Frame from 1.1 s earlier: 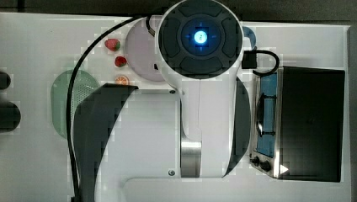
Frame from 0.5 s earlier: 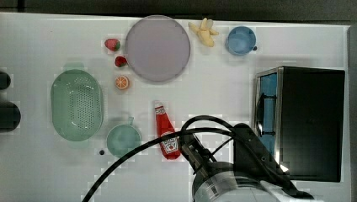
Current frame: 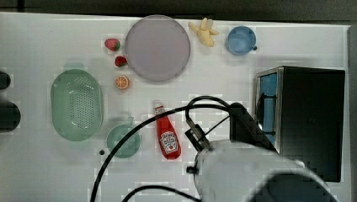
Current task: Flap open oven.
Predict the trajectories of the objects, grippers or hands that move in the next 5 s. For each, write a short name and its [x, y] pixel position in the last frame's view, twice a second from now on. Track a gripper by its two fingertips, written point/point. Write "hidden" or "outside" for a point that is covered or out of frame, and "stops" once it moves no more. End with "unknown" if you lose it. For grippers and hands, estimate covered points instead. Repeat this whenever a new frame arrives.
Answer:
blue oven door with black handle: [267, 114] [267, 114] [267, 114] [267, 114] [267, 114] [267, 114] [267, 114] [267, 114] [245, 113] [239, 112] [236, 112]
gripper: [212, 160]/[202, 146] [224, 160]/[215, 150] [279, 153]/[268, 146] [299, 130]/[287, 127] [287, 123]/[276, 122] [276, 121]/[266, 120] [277, 120]/[267, 120] [266, 118]/[257, 118] [241, 114]/[232, 115] [220, 117]/[213, 118] [213, 114]/[206, 114]

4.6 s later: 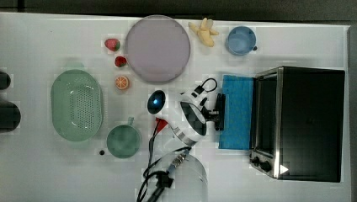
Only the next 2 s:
gripper: [217, 118]/[210, 119] [209, 112]/[202, 112] [200, 96]/[192, 90] [211, 107]/[201, 98] [216, 113]/[207, 103]

